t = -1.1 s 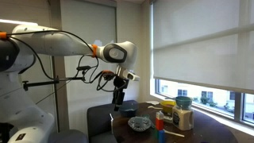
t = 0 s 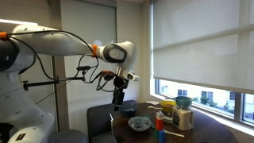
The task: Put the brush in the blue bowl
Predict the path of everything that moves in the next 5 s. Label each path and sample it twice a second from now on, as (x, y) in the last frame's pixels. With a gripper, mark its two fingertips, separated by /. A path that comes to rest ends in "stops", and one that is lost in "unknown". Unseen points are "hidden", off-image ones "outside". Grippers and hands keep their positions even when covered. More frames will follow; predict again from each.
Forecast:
white scrub brush: (167, 118) (167, 118) (167, 118) (167, 118) (167, 118) (167, 118) (167, 118) (167, 118) (167, 118) (164, 115) (155, 106)
gripper: (116, 111)/(114, 104) (132, 104)/(132, 98) (153, 103)/(151, 98) (159, 106)/(159, 103) (157, 107)/(158, 105) (154, 109)/(158, 104) (158, 110)/(162, 105) (163, 114)/(165, 109) (165, 115)/(165, 113) (163, 113)/(163, 112) (156, 103)/(157, 102)

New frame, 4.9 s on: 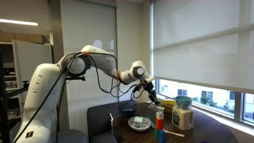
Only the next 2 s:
white scrub brush: (156, 106) (143, 103) (130, 100) (126, 104) (127, 108)
gripper: (157, 105)/(158, 103) (144, 97)/(144, 96) (131, 97)/(130, 97) (127, 101)/(126, 100) (129, 100)/(127, 97)

